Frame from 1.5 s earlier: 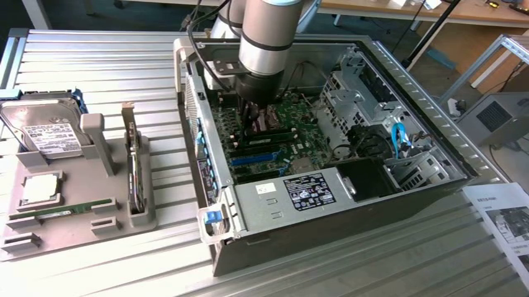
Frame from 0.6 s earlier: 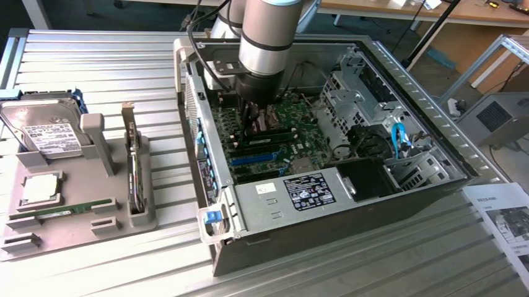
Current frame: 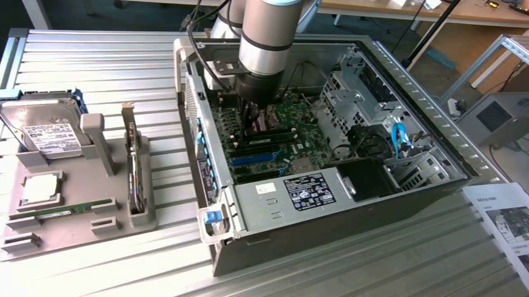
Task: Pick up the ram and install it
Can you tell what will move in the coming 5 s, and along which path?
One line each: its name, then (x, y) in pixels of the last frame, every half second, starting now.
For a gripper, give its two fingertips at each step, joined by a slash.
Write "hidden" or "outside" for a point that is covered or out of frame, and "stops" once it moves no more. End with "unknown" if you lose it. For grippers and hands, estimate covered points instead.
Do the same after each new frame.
gripper: (248, 140)/(248, 140) (248, 140)/(248, 140) (248, 140)/(248, 140) (248, 140)/(248, 141) (248, 140)/(248, 141) (248, 139)/(248, 140) (249, 136)/(249, 137) (249, 132)/(249, 133) (250, 128)/(250, 129) (251, 124)/(251, 125) (252, 120)/(252, 121)

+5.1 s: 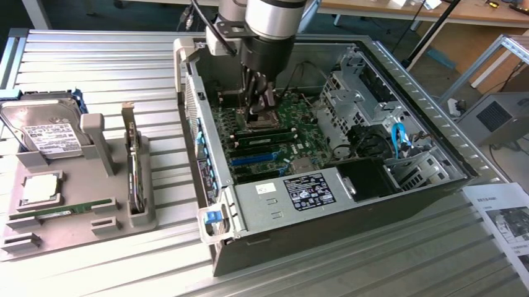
gripper: (252, 120)/(252, 120) (253, 116)/(253, 116) (254, 112)/(254, 112) (255, 109)/(255, 109) (255, 106)/(255, 107) (256, 104)/(256, 105) (256, 104)/(256, 104) (259, 104)/(259, 104) (266, 103)/(267, 103) (273, 102)/(273, 102) (276, 101)/(276, 102)

